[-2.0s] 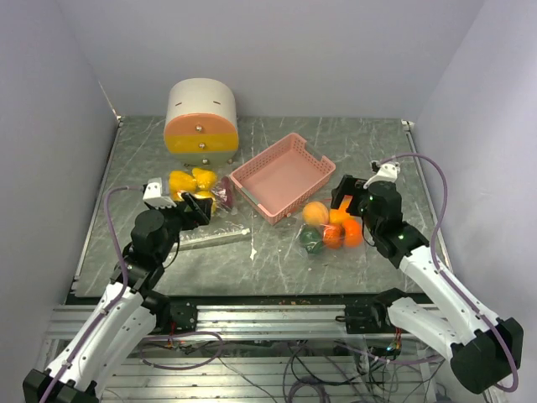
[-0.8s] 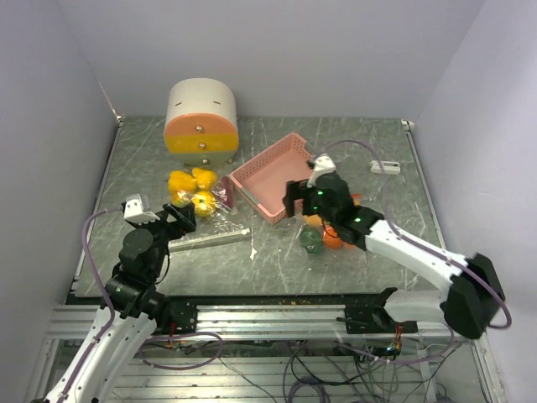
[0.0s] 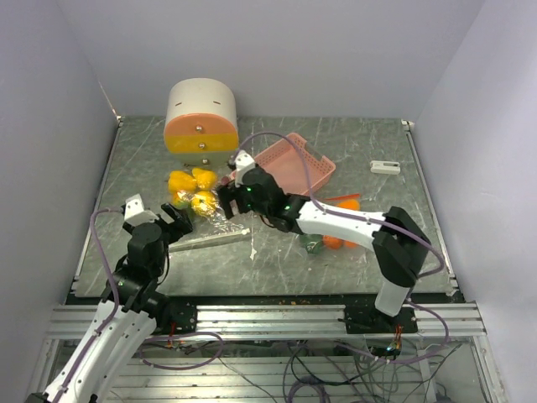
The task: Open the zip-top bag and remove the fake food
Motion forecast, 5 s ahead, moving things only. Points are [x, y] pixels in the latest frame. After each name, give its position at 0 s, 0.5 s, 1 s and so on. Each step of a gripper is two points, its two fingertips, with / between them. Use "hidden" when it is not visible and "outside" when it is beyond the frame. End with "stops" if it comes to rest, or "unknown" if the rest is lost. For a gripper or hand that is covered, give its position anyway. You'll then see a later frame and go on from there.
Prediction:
zip-top bag of yellow fake food with white zipper: [203, 205] [203, 205] [201, 203] [202, 183] [314, 110] [345, 149] [359, 188] [356, 186] [356, 180] stops
pink plastic basket: [283, 177] [283, 177] [283, 177] [283, 177] [283, 177] [283, 177] [283, 177] [283, 177] [296, 166] [306, 158] [306, 157]
robot's left gripper: [159, 221]/[183, 210] [153, 226]/[177, 213] [154, 228]/[178, 214] [151, 225]/[175, 211] [176, 216]/[200, 207] [218, 188]/[243, 184] [220, 194]/[244, 190] [231, 202]/[239, 200] [247, 189]/[260, 186] [228, 185]/[252, 180] [207, 201]/[227, 195]
robot's right gripper: [220, 203]/[244, 188] [216, 225]/[239, 209] [226, 215]/[227, 215] [208, 158]/[209, 157] [329, 98]/[331, 98] [347, 156]/[348, 156] [330, 165]/[350, 168] [323, 159]/[333, 160] [309, 163]/[318, 162] [290, 181]/[305, 177] [289, 190]/[291, 190]

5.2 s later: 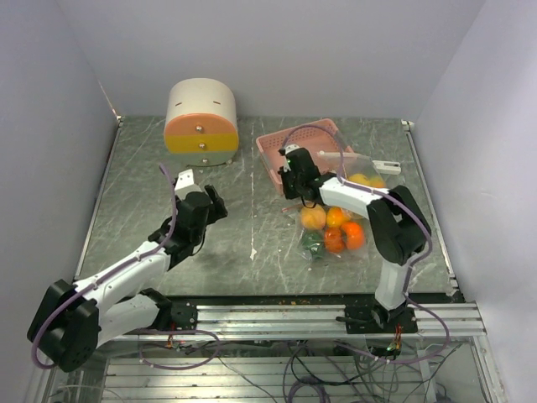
zip-top bag of fake fruit with red zipper: [331, 229] [331, 229] [331, 229] [331, 229] [330, 229] [328, 229] [327, 229] [323, 229] [314, 227] [288, 224] [286, 227]
pink plastic basket: [305, 156] [303, 151] [302, 147] [300, 144] [300, 142] [300, 135] stops
robot's left gripper: [200, 206]/[220, 200] [193, 208]/[213, 201] [214, 212]/[240, 208] [227, 215]/[252, 212] [218, 211]/[244, 207] [215, 214]/[242, 210] [216, 211]/[241, 205] [225, 215]/[247, 208] [226, 211]/[248, 206] [224, 209]/[245, 205] [234, 214]/[251, 206]
robot's right gripper: [283, 191]/[285, 191] [264, 163]/[268, 162] [278, 170]/[306, 161] [313, 183]/[330, 183] [303, 166]/[315, 167] [298, 165]/[314, 166] [281, 207]/[307, 200] [299, 224]/[303, 223] [293, 203]/[294, 202] [272, 203]/[273, 203] [265, 208]/[266, 208]

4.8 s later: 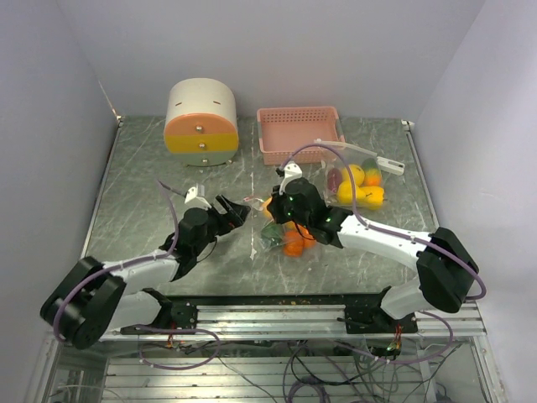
zip-top bag of fake fruit with red zipper: [286, 227] [285, 228] [284, 228] [282, 226] [278, 218] [273, 211] [270, 207] [271, 211] stops
robot's left gripper: [230, 215]/[248, 207] [240, 206]/[253, 197] [246, 200]/[254, 194] [249, 194]/[250, 194] [264, 170]/[266, 171] [278, 162]/[279, 164] [273, 179]/[274, 181] [271, 191]/[272, 194] [271, 191]/[272, 194] [273, 191]/[274, 193] [270, 191]/[273, 200]
robot's right gripper: [268, 207]/[269, 207] [262, 211]/[263, 211] [259, 213]/[260, 213] [257, 212]/[258, 211] [269, 203]/[289, 192] [293, 191]/[320, 177] [287, 198]/[301, 178] [281, 190]/[283, 186] [278, 195]/[285, 183] [279, 200]/[285, 190] [283, 187]/[283, 186]

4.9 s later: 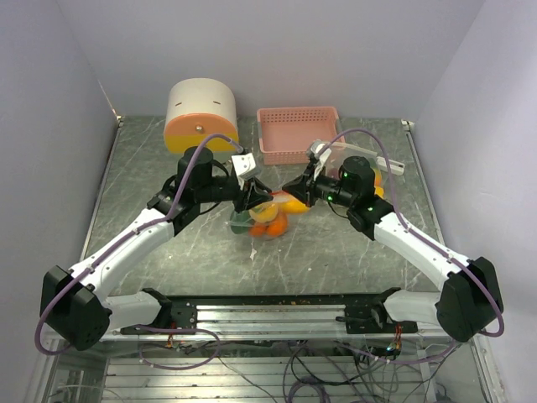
zip-top bag of fake fruit with red zipper: [269, 214] [270, 213] [270, 214] [274, 221] [275, 221] [275, 222] [275, 222] [275, 222] [273, 221] [262, 213] [252, 193]
robot's left gripper: [270, 193]/[272, 199] [269, 198]/[269, 198] [270, 202]/[270, 202] [268, 213]/[268, 213] [268, 215]/[268, 215] [268, 214]/[268, 214] [268, 214]/[268, 214] [268, 215]/[268, 215] [264, 211]/[264, 211] [241, 185]/[241, 185] [217, 161]/[217, 161]
robot's right gripper: [282, 187]/[283, 187] [282, 188]/[290, 178] [277, 198]/[284, 179] [266, 202]/[265, 181] [269, 213]/[262, 195] [264, 209]/[263, 206] [266, 210]/[265, 206] [264, 210]/[264, 207] [265, 208]/[265, 205] [279, 203]/[280, 201] [296, 196]/[298, 194]

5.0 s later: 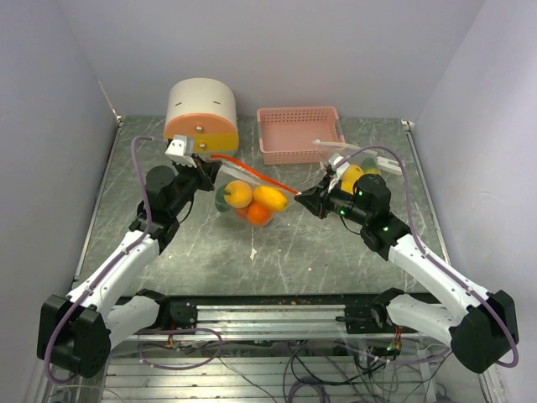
zip-top bag of fake fruit with red zipper: [252, 192] [253, 198] [259, 206] [263, 211] [267, 215] stops
robot's left gripper: [217, 161]/[217, 161] [225, 167]/[225, 167] [249, 185]/[249, 185] [264, 194]/[264, 194] [262, 194]/[262, 194] [262, 194]/[262, 194] [257, 187]/[262, 192] [229, 186]/[251, 189] [243, 213]/[260, 209] [243, 210]/[259, 204] [250, 200]/[263, 195]
robot's right gripper: [297, 196]/[298, 194] [294, 201]/[296, 199] [285, 202]/[286, 200] [274, 204]/[276, 202] [281, 201]/[292, 189] [274, 197]/[286, 189] [273, 193]/[274, 191] [262, 207]/[274, 194] [259, 211]/[273, 195] stops

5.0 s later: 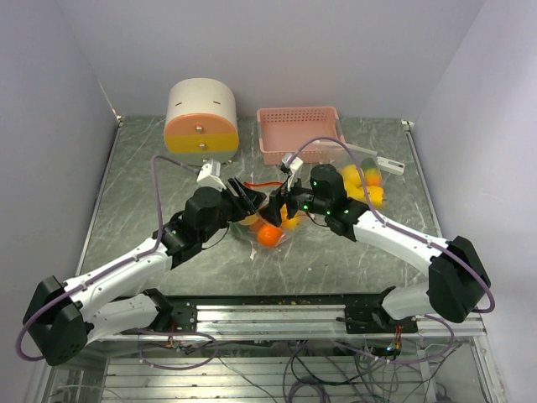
zip-top bag of fake fruit with red zipper: [268, 215] [269, 214] [261, 191] [269, 204] [270, 203] [271, 201] [271, 201] [272, 215] [272, 218] [271, 221] [271, 222]
robot's left gripper: [250, 200]/[264, 195] [258, 199]/[258, 199] [278, 169]/[278, 169] [280, 203]/[283, 204] [250, 184]/[278, 190] [237, 176]/[262, 179] [249, 184]/[254, 184] [246, 216]/[246, 216] [241, 220]/[241, 220] stops
robot's right gripper: [256, 213]/[270, 196] [259, 208]/[271, 195] [263, 206]/[271, 199] [275, 215]/[285, 211] [273, 215]/[284, 213] [273, 214]/[283, 212] [273, 216]/[283, 213] [269, 219]/[288, 214] [266, 227]/[286, 221] [280, 242]/[299, 237] [287, 244]/[305, 239]

